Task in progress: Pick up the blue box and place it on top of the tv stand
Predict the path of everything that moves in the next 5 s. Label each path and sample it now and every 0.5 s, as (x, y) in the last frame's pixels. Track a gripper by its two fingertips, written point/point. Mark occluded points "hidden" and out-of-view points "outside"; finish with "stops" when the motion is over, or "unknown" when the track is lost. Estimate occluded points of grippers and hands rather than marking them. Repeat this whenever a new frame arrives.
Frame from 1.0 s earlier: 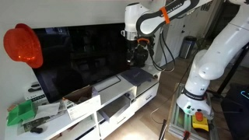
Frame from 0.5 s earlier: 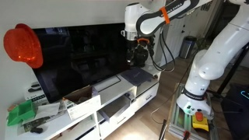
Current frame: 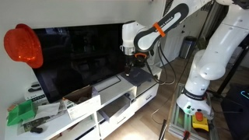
blue open box: (113, 107) (113, 107) (113, 107) (113, 107) (113, 107) (113, 107) (113, 107) (114, 107) (115, 107) (119, 108) (126, 107)
gripper: (131, 70)/(128, 77) (128, 84)/(122, 91) (127, 84)/(120, 91) (128, 94)/(122, 99) (119, 106)/(112, 112) (112, 109)/(106, 115) (111, 112)/(106, 118) (110, 115)/(107, 117) (110, 116)/(109, 117) (116, 117)/(115, 117) (124, 117)/(124, 117)

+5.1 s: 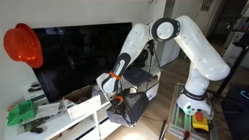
blue open box: (128, 107) (136, 102) (140, 93) (135, 87) (127, 86) (124, 89) (123, 89) stops
gripper: (126, 116)/(125, 117) (134, 110)/(133, 111) (137, 100)/(137, 101) (132, 92)/(132, 92) (123, 92)/(123, 92) (119, 96)/(119, 96) (119, 97)/(119, 97) (116, 96)/(115, 97) (114, 90)/(110, 94) (117, 74)/(113, 80) (120, 64)/(115, 69)

